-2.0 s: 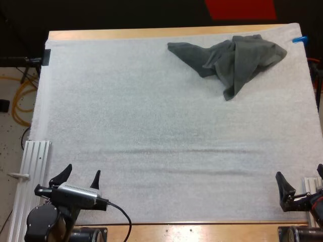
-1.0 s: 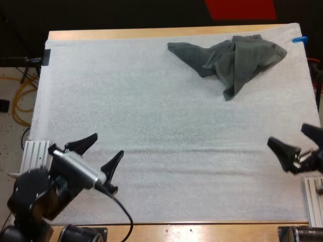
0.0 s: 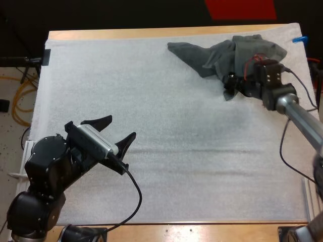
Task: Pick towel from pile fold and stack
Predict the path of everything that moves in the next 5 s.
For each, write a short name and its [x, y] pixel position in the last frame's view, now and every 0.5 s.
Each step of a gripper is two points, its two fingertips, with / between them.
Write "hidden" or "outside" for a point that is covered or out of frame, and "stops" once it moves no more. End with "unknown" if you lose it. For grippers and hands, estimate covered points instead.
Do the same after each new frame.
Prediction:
dark gray towel: [243, 63] [242, 64] [246, 48] [252, 77] [236, 99] [214, 118] [192, 136] [191, 136] [191, 136] [195, 138] [217, 165]
robot's left gripper: [113, 119]/[134, 132] [113, 121]/[134, 134] [113, 121]/[134, 134] [120, 135]/[139, 148] [119, 149]/[138, 160] [116, 148]/[135, 159] [116, 148]/[135, 159] [115, 158]/[134, 168] [115, 158]/[134, 168] [115, 158]/[134, 168] [122, 154]/[140, 164]
robot's right gripper: [228, 80]/[257, 79] [234, 71]/[242, 72] [246, 39]/[246, 39] [258, 50]/[258, 50] [179, 111]/[179, 111] [215, 133]/[216, 133] [218, 133]/[241, 122] [228, 160]/[252, 151] [221, 153]/[236, 149] [228, 155]/[229, 155] [247, 199]/[247, 198]

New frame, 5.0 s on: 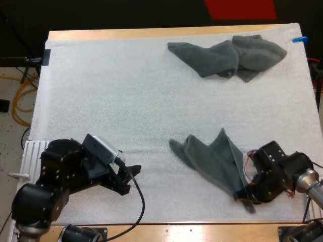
dark gray towel: [217, 165] [215, 171] [215, 171] [215, 171] [208, 171] [200, 171] [192, 170] [184, 151] [177, 137] stops
robot's left gripper: [122, 154]/[140, 164] [152, 160]/[167, 172] [176, 171]/[190, 188] [179, 177]/[187, 187] [184, 162]/[184, 163] [172, 165]/[172, 165] [165, 179]/[166, 180] [156, 140]/[157, 140] [136, 111]/[157, 116] [121, 114]/[146, 125] [119, 131]/[143, 139]
robot's right gripper: [247, 199]/[247, 198] [248, 198]/[248, 198] [248, 198]/[248, 197] [248, 198]/[248, 197] [247, 164]/[248, 164] [242, 153]/[243, 152] [231, 178]/[232, 178] [201, 134]/[203, 134] [179, 92]/[197, 85] [195, 118]/[216, 106] [206, 141]/[230, 126]

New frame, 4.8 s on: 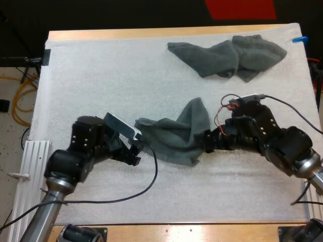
dark gray towel: [177, 137] [177, 137] [177, 137] [175, 138] [165, 141] [156, 143] [150, 145] [150, 145] [150, 144] [155, 126] [162, 124]
robot's left gripper: [120, 129]/[144, 140] [125, 134]/[147, 141] [134, 132]/[142, 134] [134, 134]/[144, 137] [114, 152]/[115, 152] [107, 163]/[108, 163] [108, 163]/[109, 163] [108, 163]/[109, 163] [108, 162]/[110, 162] [119, 121]/[120, 122] [120, 125]/[121, 126]
robot's right gripper: [198, 137]/[220, 122] [212, 147]/[237, 133] [213, 148]/[238, 134] [213, 148]/[238, 134] [214, 148]/[238, 134] [193, 161]/[213, 152] [175, 165]/[192, 164] [168, 162]/[183, 166] [175, 159]/[176, 159] [186, 124]/[186, 124] [218, 129]/[218, 129]

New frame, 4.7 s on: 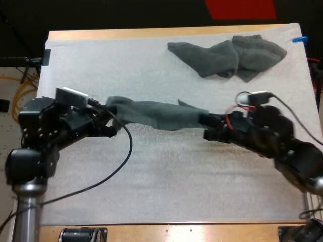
dark gray towel: [157, 114] [164, 130] [171, 146] [178, 161] [177, 151] [176, 141] stops
robot's left gripper: [114, 105]/[115, 106] [123, 149]/[124, 150] [127, 161]/[128, 162] [137, 122]/[138, 122] [143, 106]/[144, 106] [132, 73]/[154, 74] [104, 82]/[132, 88] [91, 133]/[120, 140] [96, 164]/[123, 168] [99, 161]/[124, 163] [99, 161]/[125, 164]
robot's right gripper: [201, 115]/[202, 115] [217, 157]/[217, 157] [222, 172]/[222, 172] [220, 128]/[220, 128] [211, 107]/[213, 108] [208, 65]/[224, 67] [229, 79]/[252, 73] [258, 140]/[285, 133] [252, 184]/[276, 180] [219, 175]/[239, 172] [205, 166]/[220, 167]

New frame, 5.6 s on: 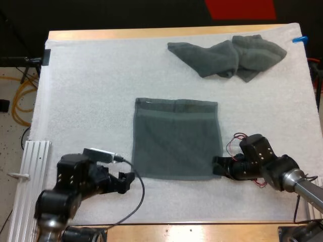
dark gray towel: [177, 140] [177, 140] [178, 140] [180, 146] [180, 144] stops
robot's left gripper: [110, 169]/[134, 170] [128, 170]/[148, 166] [141, 169]/[148, 167] [138, 185]/[138, 185] [146, 149]/[146, 149] [146, 136]/[146, 136] [144, 133]/[149, 131] [137, 111]/[153, 111] [120, 138]/[143, 142] [117, 154]/[140, 158] [120, 155]/[142, 160]
robot's right gripper: [217, 169]/[217, 169] [217, 169]/[218, 169] [217, 169]/[218, 169] [221, 181]/[221, 181] [219, 154]/[219, 154] [219, 142]/[219, 142] [214, 133]/[218, 135] [207, 117]/[224, 115] [227, 147]/[248, 142] [223, 143]/[244, 140] [206, 142]/[221, 140]

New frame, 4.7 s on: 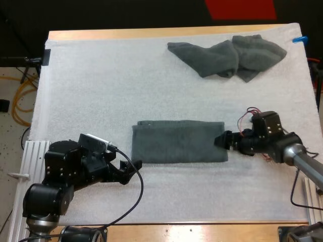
dark gray towel: [180, 142] [179, 142] [197, 144] [200, 144] [202, 143] [204, 143] [204, 143] [204, 144] [200, 142] [189, 138] [178, 134]
robot's left gripper: [118, 154]/[140, 158] [120, 155]/[142, 160] [120, 155]/[142, 160] [120, 155]/[142, 160] [120, 155]/[142, 160] [120, 153]/[142, 156] [132, 137]/[152, 134] [175, 142]/[195, 136] [185, 146]/[206, 138] [200, 150]/[209, 148] [173, 134]/[174, 134]
robot's right gripper: [218, 143]/[236, 142] [207, 141]/[218, 141] [236, 142]/[237, 142] [245, 137]/[246, 137] [201, 138]/[202, 138] [185, 141]/[200, 134] [200, 138]/[217, 126] [222, 149]/[245, 133] [226, 152]/[249, 136] stops

